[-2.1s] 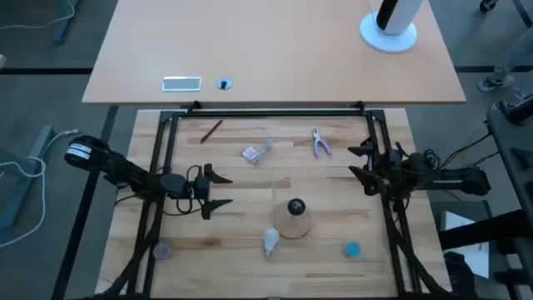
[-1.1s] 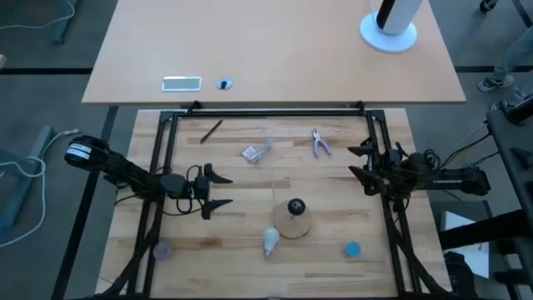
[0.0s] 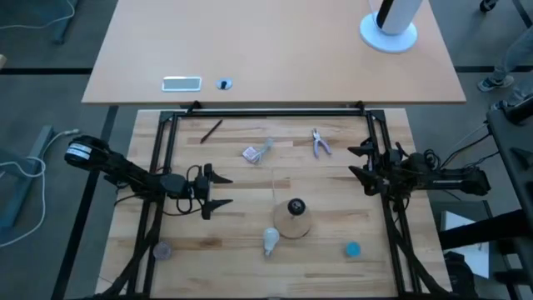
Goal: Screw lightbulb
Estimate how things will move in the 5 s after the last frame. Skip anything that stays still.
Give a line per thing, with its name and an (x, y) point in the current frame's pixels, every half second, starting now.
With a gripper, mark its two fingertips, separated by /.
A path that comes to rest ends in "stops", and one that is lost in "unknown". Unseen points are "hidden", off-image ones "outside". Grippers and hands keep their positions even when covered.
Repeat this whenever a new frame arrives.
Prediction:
robot's left gripper: (233, 184)/(232, 201) (233, 176)/(235, 194) (243, 165)/(247, 186) (246, 141)/(254, 165) (226, 99)/(236, 127) (190, 64)/(200, 92) (200, 69)/(211, 98) (241, 92)/(253, 121) (304, 139)/(313, 166) (335, 187)/(338, 210) (310, 171)/(312, 196)

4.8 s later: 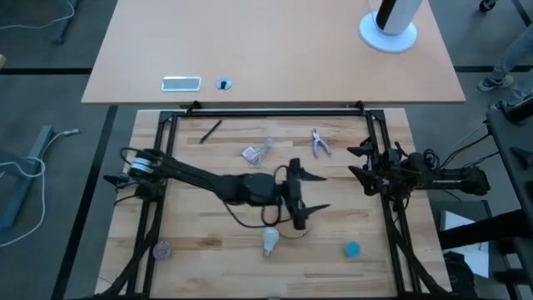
robot's left gripper: (327, 179)/(329, 202) (270, 159)/(275, 182) (239, 168)/(242, 182) (246, 177)/(248, 190) (258, 185)/(261, 197) (241, 190)/(250, 204) (247, 209)/(259, 225) (250, 219)/(261, 235) (250, 215)/(263, 229) (259, 222)/(269, 238) (264, 225)/(273, 240)
robot's right gripper: (349, 166)/(347, 149) (340, 162)/(342, 146) (342, 159)/(344, 144) (344, 153)/(346, 138) (337, 157)/(339, 142) (332, 160)/(334, 148) (336, 190)/(333, 180) (326, 204)/(326, 204) (318, 220)/(318, 220) stops

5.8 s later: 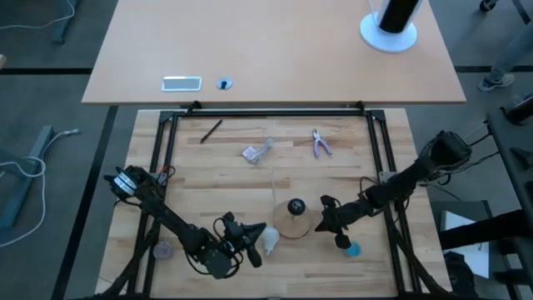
white light bulb: (271, 241) (269, 240) (270, 241) (271, 241) (271, 241) (272, 241) (272, 241) (272, 241) (272, 239) (277, 233) (282, 226)
wooden lamp base with black socket: (293, 218) (285, 212) (281, 210) (281, 209) (275, 199) (267, 186) stops
robot's left gripper: (266, 223)/(266, 223) (264, 219)/(264, 219) (263, 222)/(263, 222) (259, 215)/(259, 215) (260, 217)/(260, 217) (270, 251)/(270, 251) (263, 248)/(267, 253) (256, 241)/(262, 247) (257, 239)/(263, 245) (269, 242)/(274, 248) (271, 237)/(276, 243)
robot's right gripper: (315, 232)/(315, 232) (302, 223)/(302, 223) (299, 216)/(299, 216) (293, 230)/(293, 230) (283, 209)/(283, 209) (289, 207)/(289, 207) (312, 200)/(312, 200) (306, 225)/(306, 225) (303, 233)/(303, 233) (302, 240)/(302, 240) (297, 242)/(297, 241)

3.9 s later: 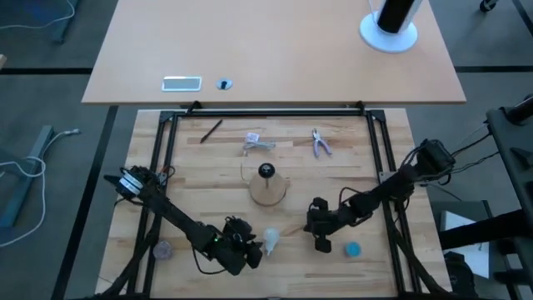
white light bulb: (272, 241) (276, 234) (281, 227) (283, 223) (282, 222) (281, 220) hidden hidden (287, 217) (287, 181) (279, 163)
robot's left gripper: (256, 237)/(262, 243) (268, 243)/(272, 249) (270, 241)/(275, 247) (274, 225)/(279, 231) (276, 227)/(280, 233) (277, 221)/(280, 228) (275, 220)/(279, 228) (271, 231)/(274, 239) (268, 246)/(270, 256) (262, 194)/(266, 205) (262, 158)/(266, 169)
robot's right gripper: (304, 231)/(304, 231) (303, 240)/(303, 240) (300, 243)/(300, 243) (295, 229)/(294, 221) (301, 233)/(304, 221) (285, 228)/(291, 218) (281, 231)/(288, 221) (284, 226)/(287, 220) (293, 231)/(295, 225) (284, 189)/(285, 182) (275, 168)/(274, 161)

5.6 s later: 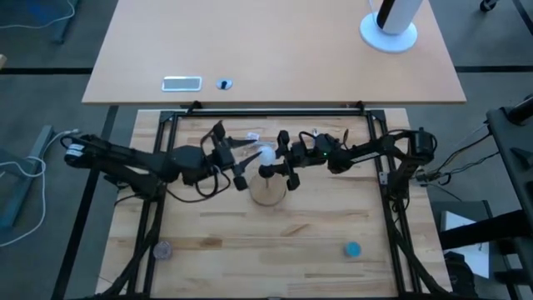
robot's left gripper: (257, 141)/(262, 151) (259, 143)/(263, 153) (261, 144)/(265, 154) (261, 145)/(265, 155) (261, 145)/(265, 155) (265, 147)/(269, 157) (264, 146)/(267, 156) (263, 145)/(266, 155) (252, 146)/(256, 156) (257, 172)/(257, 173) (256, 166)/(256, 166)
robot's right gripper: (262, 166)/(261, 160) (261, 167)/(259, 161) (260, 168)/(259, 159) (260, 170)/(259, 161) (263, 171)/(261, 158) (269, 172)/(267, 158) (276, 171)/(274, 157) (278, 159)/(279, 146) (277, 150)/(278, 143) (278, 151)/(278, 151) (278, 153)/(278, 153)

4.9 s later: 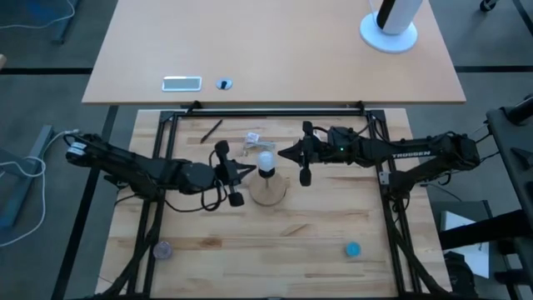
robot's right gripper: (278, 153)/(278, 153) (275, 157)/(275, 157) (274, 160)/(274, 160) (278, 158)/(278, 158) (288, 159)/(288, 159) (287, 159)/(287, 159) (281, 149)/(281, 149) (276, 150)/(276, 150) (274, 157)/(274, 157) (275, 159)/(275, 159) (277, 153)/(277, 153)

